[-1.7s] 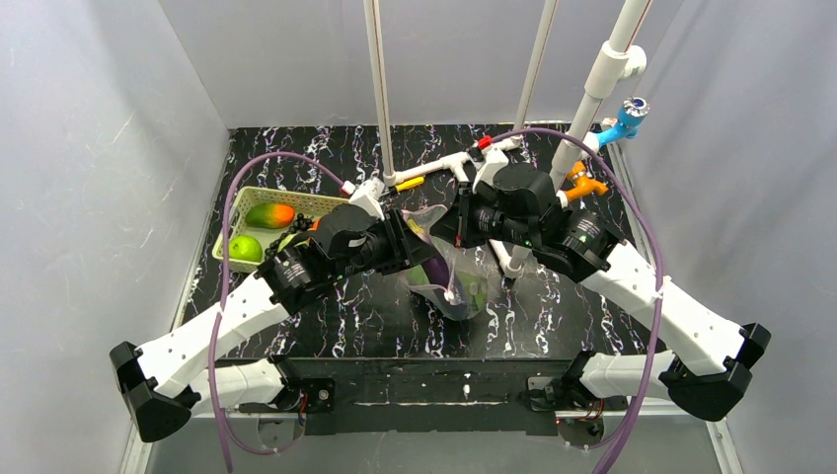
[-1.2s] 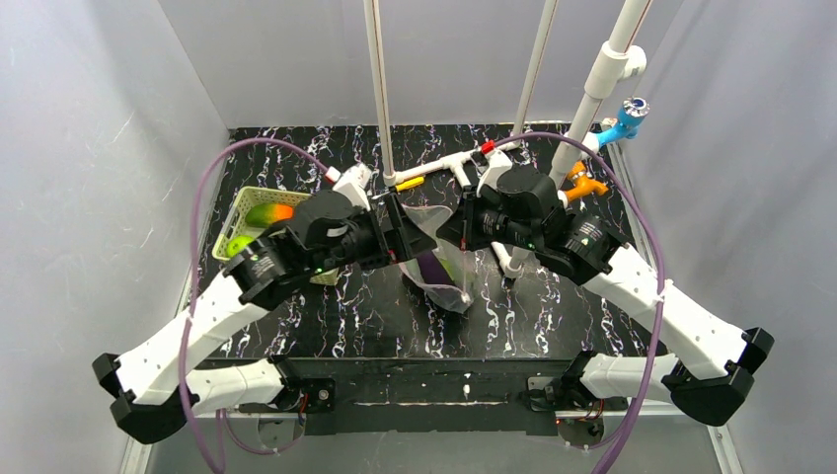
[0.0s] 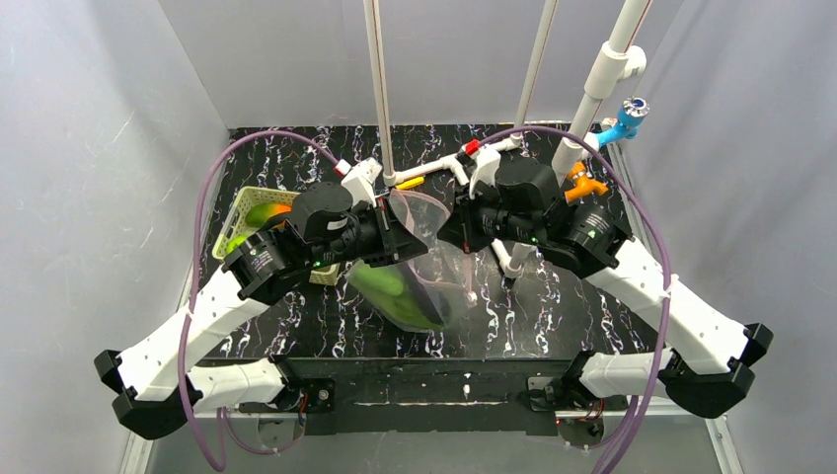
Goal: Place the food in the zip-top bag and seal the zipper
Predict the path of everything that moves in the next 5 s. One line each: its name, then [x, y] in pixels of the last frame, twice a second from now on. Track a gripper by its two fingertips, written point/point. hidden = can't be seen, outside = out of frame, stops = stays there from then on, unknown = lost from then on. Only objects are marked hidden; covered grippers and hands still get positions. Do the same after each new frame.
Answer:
clear zip-top bag: [415, 264] [424, 266] [446, 259] stops
green cucumber: [388, 284] [410, 282] [441, 260] [449, 256] [444, 257] stops
purple eggplant: [418, 291] [429, 279] [457, 268] [462, 265] [456, 262] stops
left gripper: [428, 249]/[422, 253] [412, 259]/[407, 264] [414, 257]/[402, 246] [392, 246]/[375, 219] [339, 235]/[323, 200] [324, 229]/[312, 202] [325, 235]/[319, 213] [328, 238]/[325, 220] [331, 231]/[324, 217] [331, 228]/[322, 221] [331, 224]/[321, 224]
right gripper: [437, 234]/[441, 240] [440, 234]/[444, 240] [451, 230]/[455, 237] [457, 230]/[461, 237] stops

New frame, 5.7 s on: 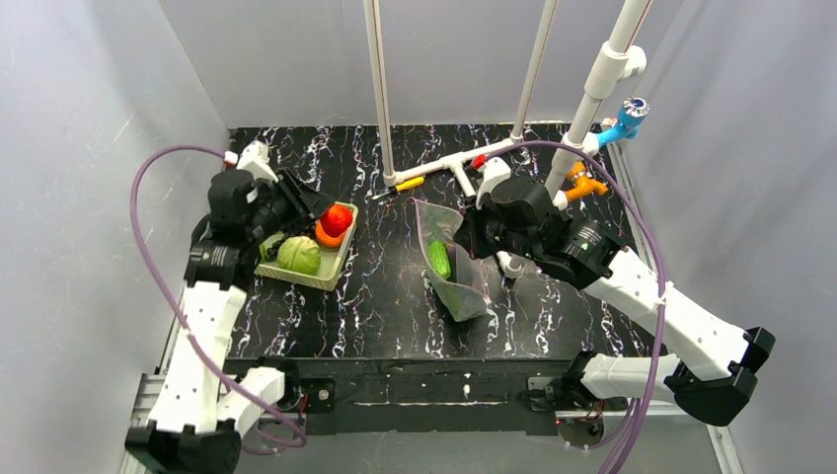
red tomato: [336, 220] [397, 245] [430, 256] [442, 267] [441, 285] stops
left gripper: [333, 204]/[323, 219] [395, 225]/[382, 240] [431, 227]/[416, 231] [441, 224]/[426, 211] [418, 237]/[407, 220] [351, 271]/[363, 245] [338, 258]/[331, 245] [331, 247]/[311, 244] [331, 253]/[308, 246] [326, 255]/[303, 246] [314, 251]/[293, 243]

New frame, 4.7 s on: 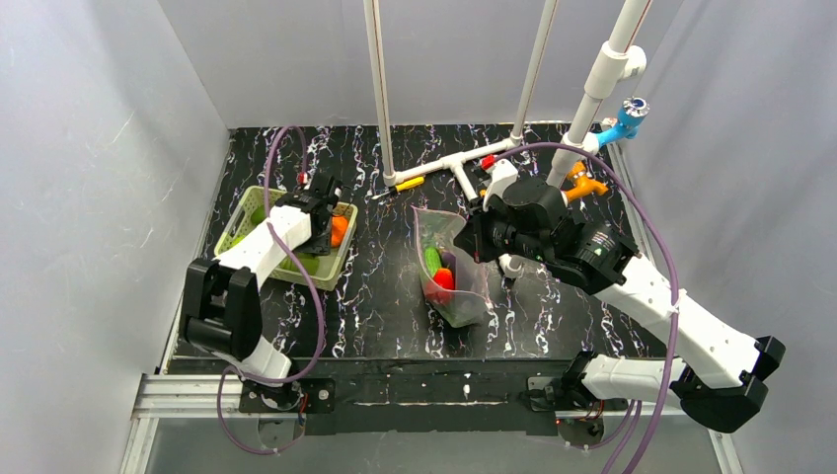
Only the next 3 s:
pale green cabbage: [298, 255] [294, 242] [332, 232] [380, 226] [408, 241] [427, 253] [428, 260]
left gripper: [322, 254]/[299, 245] [307, 249]/[287, 241] [336, 236]/[316, 238] [374, 225]/[361, 236] [403, 240]/[390, 250] [425, 251]/[412, 252] [431, 256]/[416, 242]

